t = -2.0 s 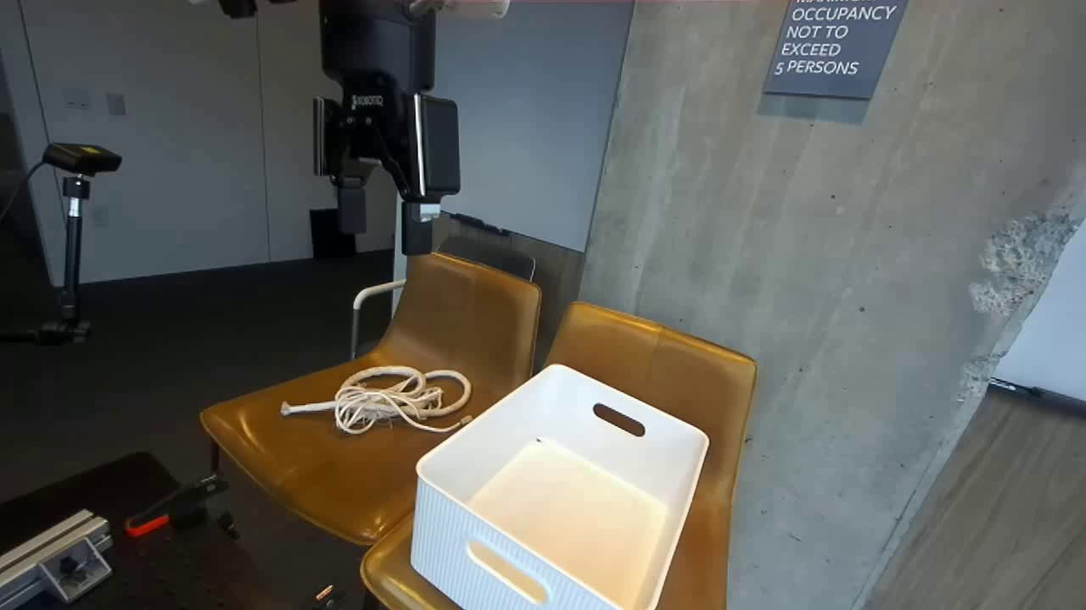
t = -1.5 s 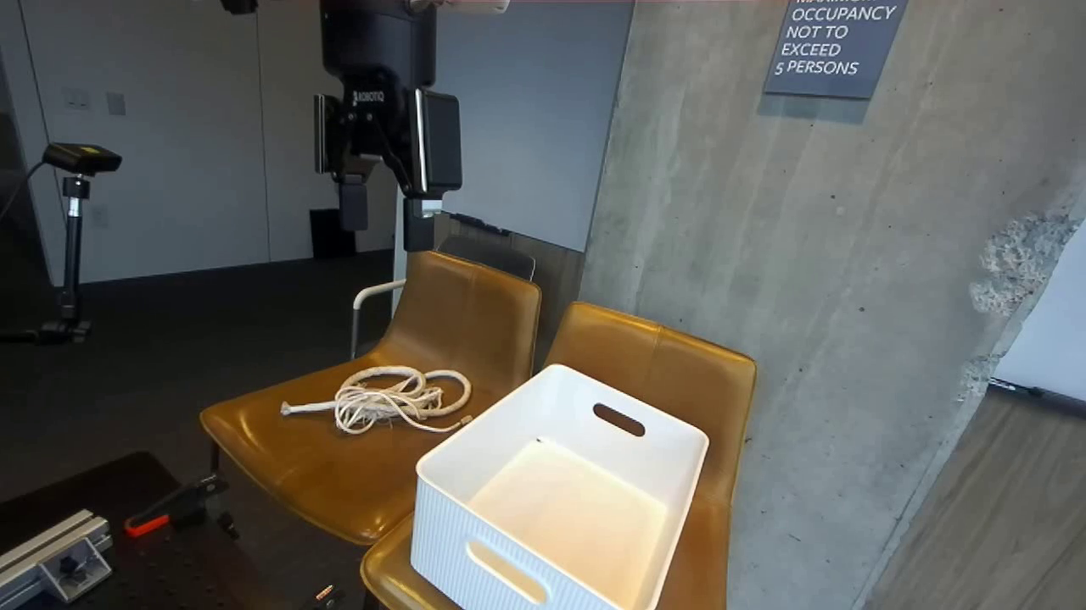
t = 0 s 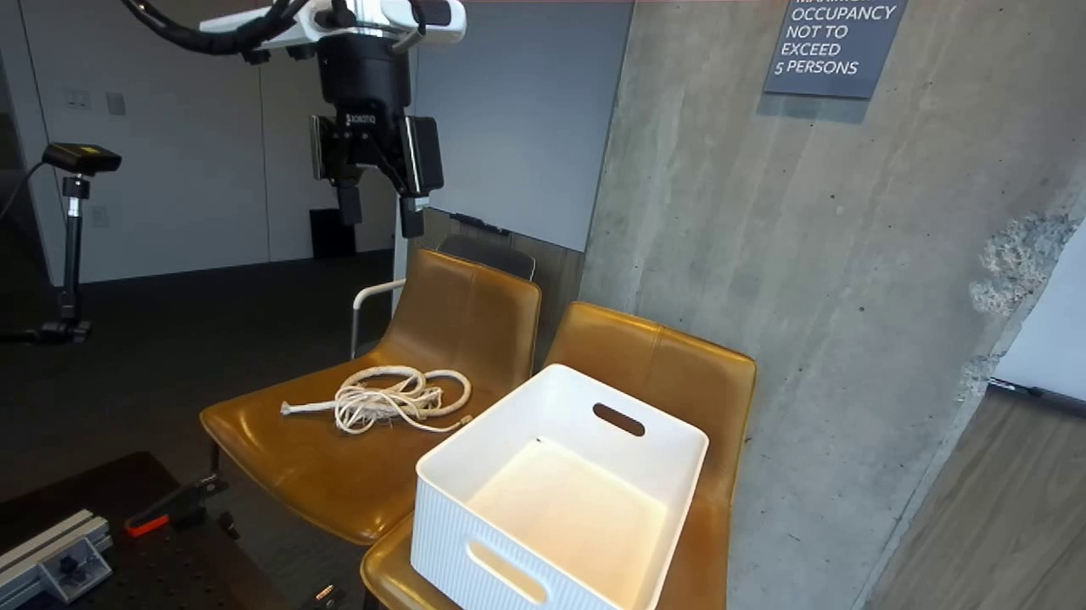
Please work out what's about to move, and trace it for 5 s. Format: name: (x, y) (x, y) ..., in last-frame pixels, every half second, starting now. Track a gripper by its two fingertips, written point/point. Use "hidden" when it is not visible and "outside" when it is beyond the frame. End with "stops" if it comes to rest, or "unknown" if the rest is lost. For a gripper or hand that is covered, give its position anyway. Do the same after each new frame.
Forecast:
thick curled white rope: (395, 391) (395, 391) (395, 391) (396, 391) (399, 392) (403, 393) (406, 392) (407, 391) (411, 400) (415, 413) (416, 413)
thick frayed white rope: (397, 396) (397, 396) (397, 396) (398, 396) (405, 394) (412, 392) (419, 389) (432, 385) (467, 354) (510, 311) (562, 246)
thin white cord: (389, 405) (389, 405) (389, 405) (389, 405) (394, 403) (399, 402) (405, 400) (414, 395) (446, 368) (488, 331) (541, 261)
gripper: (415, 236)/(358, 225) (356, 212)/(309, 213) (363, 244)/(321, 244) (392, 356)/(354, 346) (406, 420)/(370, 406) (412, 429)/(379, 413) (410, 428)/(391, 418) (414, 417)/(413, 417) (465, 366)/(465, 366) (514, 272)/(514, 272) (588, 154)/(588, 154)

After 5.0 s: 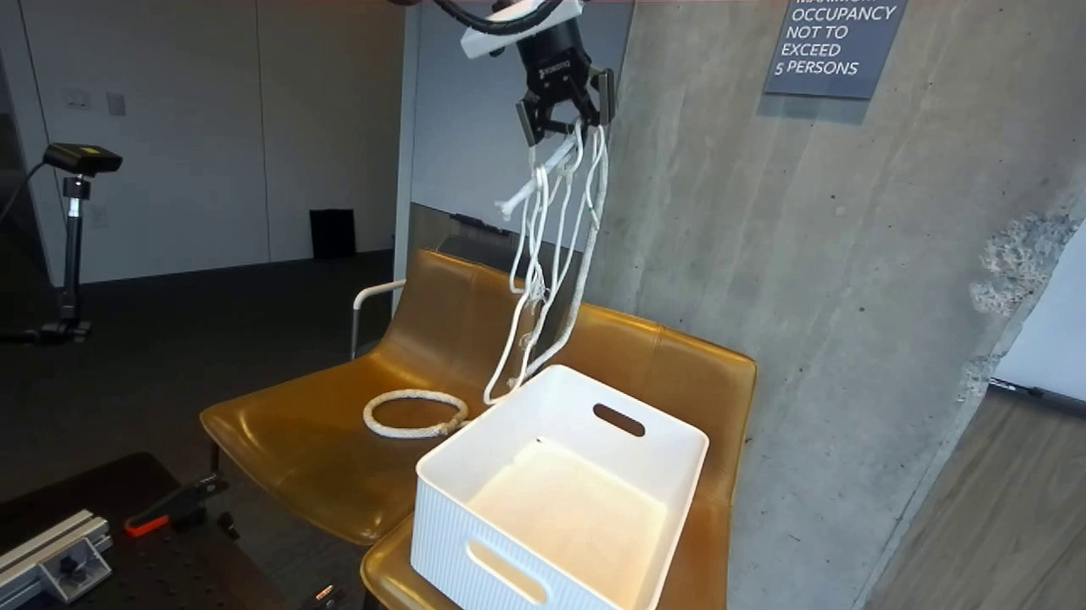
thick frayed white rope: (562, 246) (697, 174) (712, 262) (675, 348) (622, 431) (582, 469) stops
thin white cord: (541, 261) (675, 170) (710, 253) (676, 366) (619, 486) (602, 524) stops
gripper: (588, 154)/(588, 154) (740, 21)/(740, 21) (793, 119)/(793, 119) (700, 238)/(700, 238) (655, 260)/(634, 261) (606, 204)/(555, 211) (514, 221)/(464, 229) (464, 300)/(416, 309) (411, 351)/(364, 360) (359, 383)/(311, 391) (380, 391)/(332, 400)

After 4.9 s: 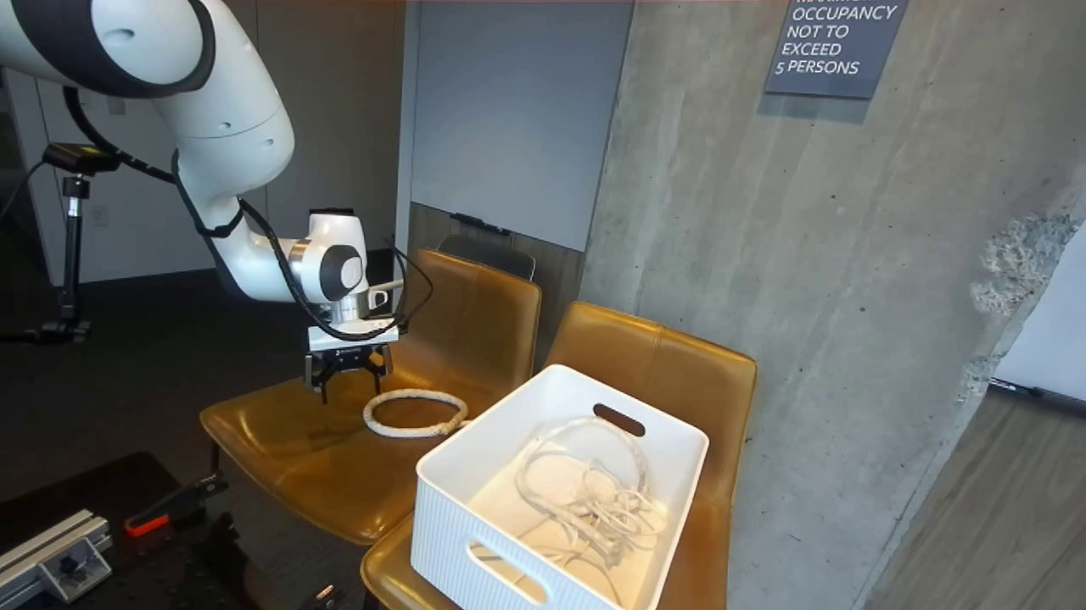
thick curled white rope: (416, 413) (416, 413) (416, 413) (412, 413) (430, 398) (463, 345) (509, 266) (584, 246) (592, 356) (550, 501) (526, 512)
gripper: (377, 391)/(329, 400) (376, 403)/(329, 413) (383, 418)/(341, 426) (371, 419)/(356, 423) (384, 404)/(377, 406) (443, 308)/(437, 311) (494, 206)/(486, 210) (572, 164)/(563, 169) (590, 269)/(579, 272) (590, 309)/(560, 316) (592, 304)/(529, 320)

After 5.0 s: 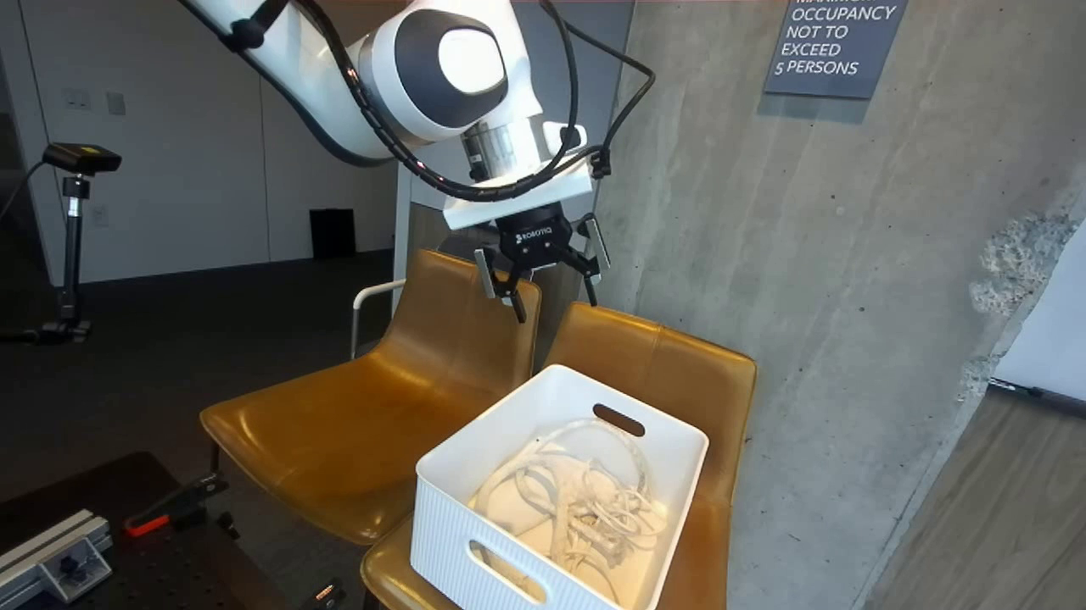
thick curled white rope: (526, 512) (526, 512) (526, 512) (526, 512) (526, 512) (531, 508) (536, 503) (545, 472) (542, 368) (504, 268) (407, 193)
thick frayed white rope: (582, 474) (582, 474) (582, 474) (582, 474) (582, 477) (579, 480) (575, 483) (569, 485) (564, 487) stops
thin white cord: (602, 524) (602, 524) (602, 524) (602, 524) (602, 525) (599, 523) (595, 520) (587, 507) (578, 446) (550, 377) (482, 308)
gripper: (592, 304)/(529, 320) (576, 363)/(513, 375) (602, 418)/(540, 424) (620, 459)/(562, 463) (608, 496)/(554, 497) (591, 510)/(545, 510) (573, 496)/(557, 497) (581, 431)/(575, 431) (587, 321)/(581, 322) (534, 187)/(528, 189) (436, 121)/(431, 122)

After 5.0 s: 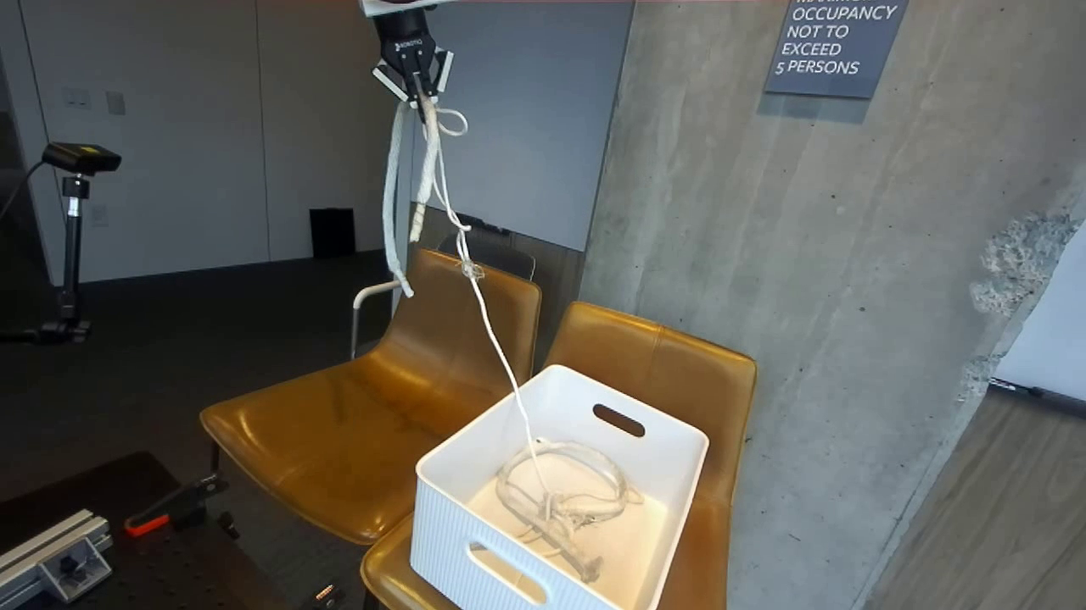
thick curled white rope: (407, 193) (354, 182) (367, 200) (378, 244) (389, 289) (392, 300) (392, 328) (372, 355) (369, 389) (373, 400) (373, 400)
thin white cord: (482, 308) (445, 293) (445, 308) (449, 337) (454, 366) (466, 415) stops
gripper: (436, 121)/(431, 122) (373, 113)/(368, 114) (389, 132)/(384, 134) (421, 190)/(416, 191) (416, 229)/(410, 230) (422, 234)/(396, 238) (446, 249)/(400, 259) (426, 278)/(380, 286) (422, 289)/(376, 294) (447, 295)/(405, 301) (479, 333)/(443, 346)

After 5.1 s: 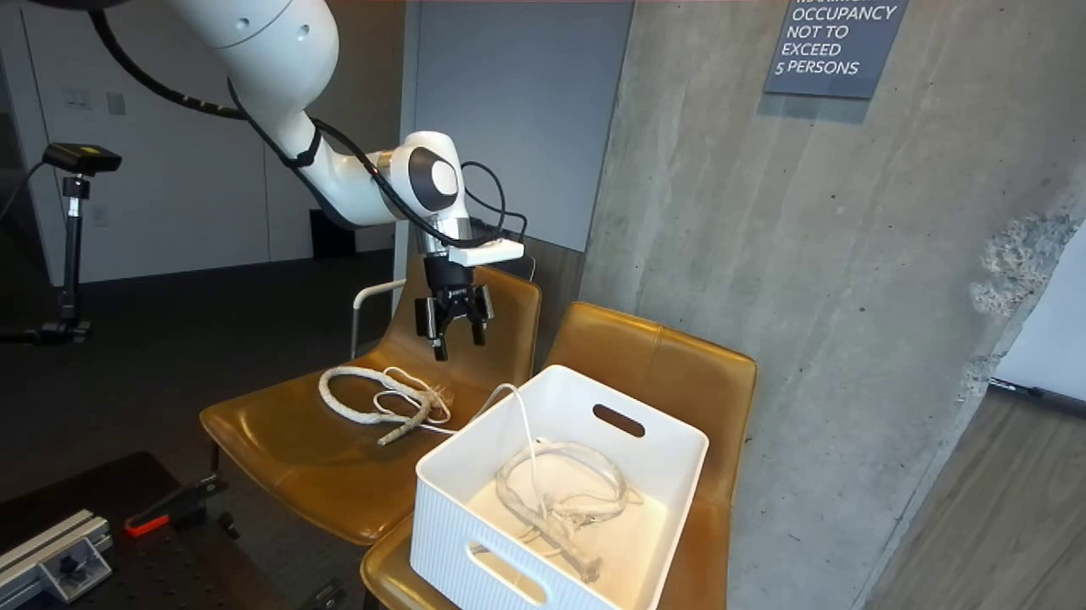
thin white cord: (467, 419) (467, 419) (467, 419) (460, 405) (452, 389) (443, 374) (437, 362) (431, 362) (435, 371) (443, 387) (450, 401)
gripper: (481, 344)/(446, 358) (502, 378)/(470, 395) (510, 402)/(493, 412) (501, 406)/(499, 407) (464, 360)/(463, 361) (376, 286)/(375, 286) (338, 262)/(337, 263) (323, 253)/(322, 253) (347, 265)/(346, 265) (393, 301)/(392, 301) (399, 328)/(389, 330)

